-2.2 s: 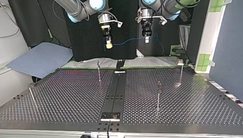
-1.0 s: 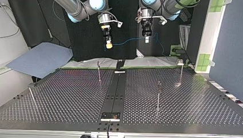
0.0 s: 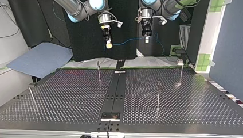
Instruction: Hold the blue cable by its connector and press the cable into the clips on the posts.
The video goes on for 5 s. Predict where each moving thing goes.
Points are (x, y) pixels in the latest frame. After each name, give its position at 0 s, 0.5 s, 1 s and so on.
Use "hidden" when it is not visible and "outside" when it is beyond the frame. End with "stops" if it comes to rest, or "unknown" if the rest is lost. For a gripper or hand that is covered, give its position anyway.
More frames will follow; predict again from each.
robot's left gripper: (147, 42) (147, 42) (150, 40) (150, 38) (150, 38) (151, 38) (152, 39) (153, 42) (155, 44) (153, 44) (153, 43)
robot's right gripper: (110, 45) (110, 45) (109, 45) (109, 45) (109, 45) (109, 45) (109, 45) (109, 45) (109, 45) (103, 46) (103, 51)

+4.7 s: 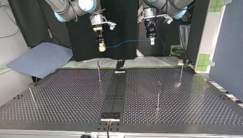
blue cable: (146, 41) (148, 43) (150, 44) (154, 50) (158, 56) (160, 63) (161, 69) (161, 73) (162, 76) (162, 79) (163, 82)
robot's left gripper: (153, 44) (153, 43) (154, 50) (158, 55) (165, 60) (167, 69) (169, 74) (169, 77) (168, 82) (168, 83) (170, 87)
robot's right gripper: (103, 48) (104, 51) (109, 54) (114, 57) (120, 62) (119, 69) (121, 74) (121, 78) (125, 83) stops

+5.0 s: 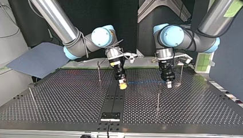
blue cable: (163, 82) (163, 83) (164, 85) (164, 87) (162, 88) (161, 88) (160, 87) (160, 87) (159, 86) (158, 85) (157, 85)
robot's left gripper: (170, 87) (171, 90) (172, 95) (178, 102) (175, 100) (177, 100) (174, 96) (171, 89) (170, 87) (168, 82) (165, 81)
robot's right gripper: (124, 84) (124, 84) (120, 86) (117, 89) (115, 92) (112, 93) (113, 92) (113, 91) stops

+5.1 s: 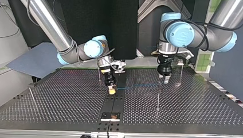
blue cable: (156, 84) (156, 84) (156, 84) (156, 84) (155, 84) (154, 85) (154, 85) (154, 86) (153, 87) (152, 88) (151, 89)
robot's left gripper: (164, 80) (163, 78) (162, 78) (159, 78) (150, 81) (149, 87) (151, 89) (149, 94) (150, 94) (149, 96) (147, 95)

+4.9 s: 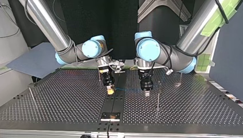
blue cable: (151, 89) (151, 88) (151, 87) (151, 86) (150, 85) (147, 82) (144, 79) (142, 77) (141, 73) (141, 69) (141, 66)
robot's left gripper: (148, 95) (148, 95) (151, 94) (149, 93) (142, 87) (137, 81) (131, 74) (125, 69) (120, 64) (117, 59) (115, 59)
robot's right gripper: (112, 90) (111, 89) (111, 89) (111, 89) (107, 85) (99, 83) (98, 72) (95, 63) (92, 61) (92, 57) (89, 57)

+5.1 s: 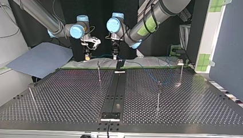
blue cable: (141, 66) (141, 66) (141, 67) (139, 70) (138, 76) (139, 75) stops
robot's left gripper: (115, 59) (115, 57) (110, 58) (109, 59) (107, 58) (105, 61) (105, 61) (103, 61) (103, 61) (104, 63) (104, 66)
robot's right gripper: (89, 56) (87, 58) (87, 59) (83, 59) (77, 60) (81, 59) (80, 62) (81, 64) (80, 65) (81, 67) (81, 68)

